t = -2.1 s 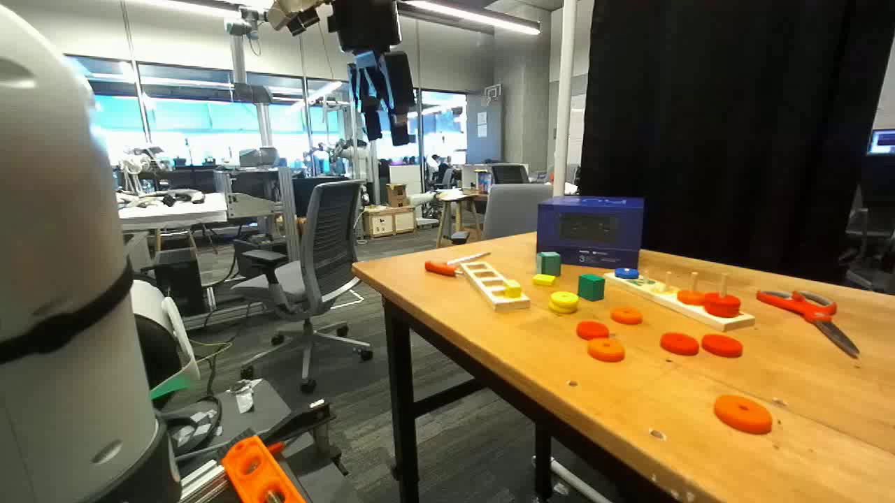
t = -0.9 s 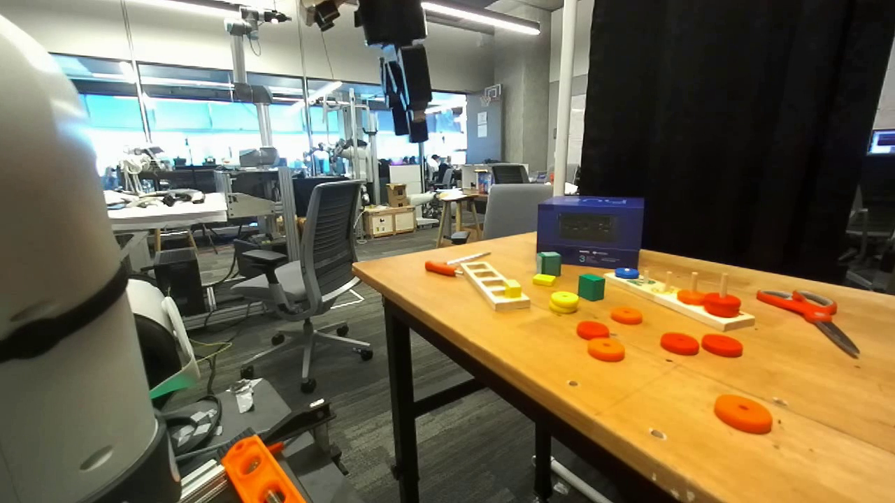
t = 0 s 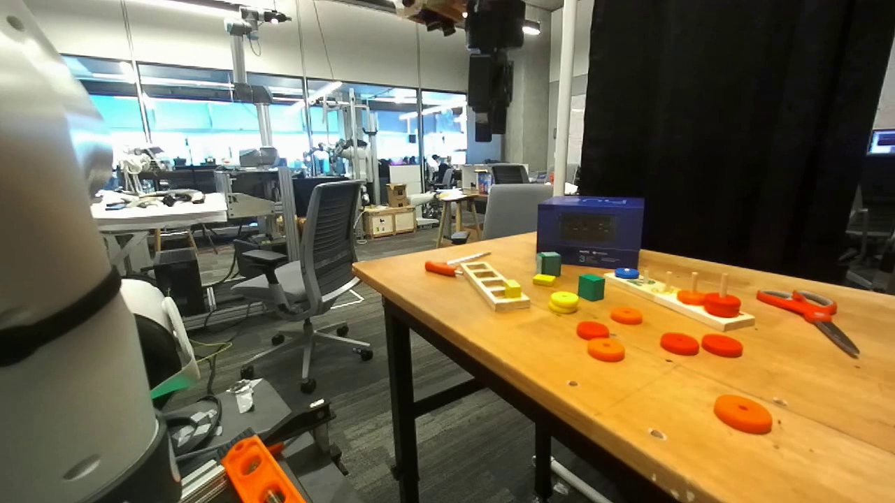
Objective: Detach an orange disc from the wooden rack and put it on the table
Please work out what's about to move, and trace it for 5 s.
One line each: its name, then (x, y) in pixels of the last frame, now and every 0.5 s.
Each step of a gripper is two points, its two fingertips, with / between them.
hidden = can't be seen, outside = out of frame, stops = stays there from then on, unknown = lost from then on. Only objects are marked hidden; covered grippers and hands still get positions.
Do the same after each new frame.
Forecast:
gripper: (486, 141)/(500, 134) (522, 158)/(554, 152) (566, 172)/(613, 168) (620, 196)/(677, 188) (640, 234)/(699, 226) (668, 273)/(729, 266) (687, 295)/(749, 289) (694, 295)/(753, 290) (700, 297)/(755, 292) (714, 304)/(740, 301) (718, 303)/(745, 301)

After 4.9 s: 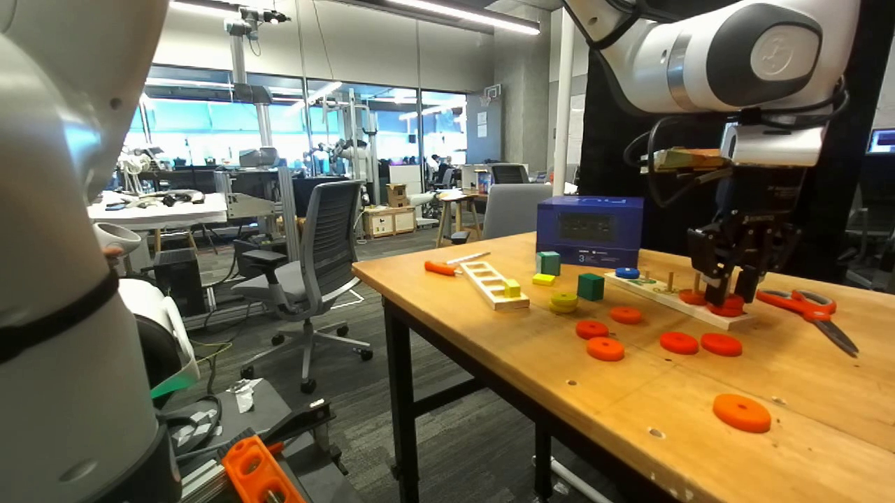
red-orange disc: (726, 300) (745, 283) (758, 254) (756, 281) (755, 333) (752, 354) (748, 365) stops
red-orange disc: (724, 309) (739, 311) stops
gripper: (715, 304)/(741, 301) (732, 290)/(759, 287) (747, 254)/(775, 249) (739, 280)/(772, 277) (737, 338)/(776, 336) (725, 366)/(766, 364) (720, 370)/(769, 368) (691, 340)/(782, 331) (607, 224)/(672, 211) (467, 101)/(521, 109) (378, 73)/(421, 98)

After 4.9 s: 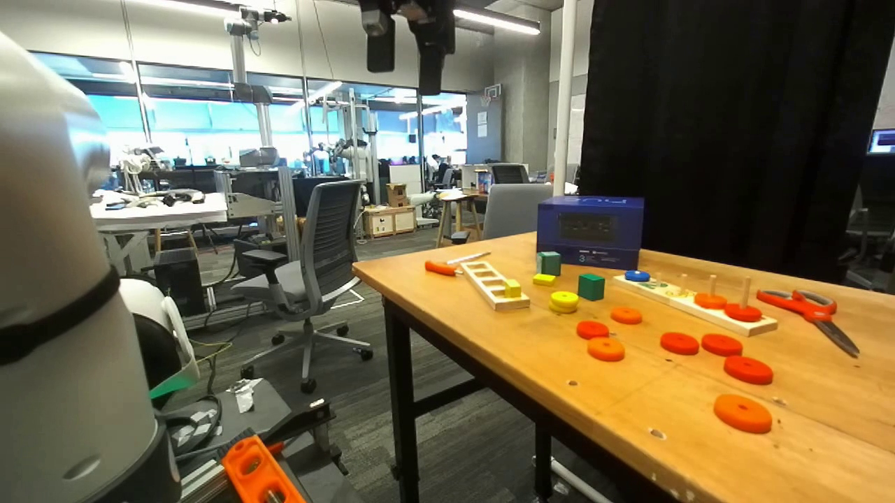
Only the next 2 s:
gripper: (386, 71)/(431, 94) (344, 86)/(365, 115) (313, 68)/(308, 105) (356, 42)/(320, 70) (366, 47)/(328, 60)

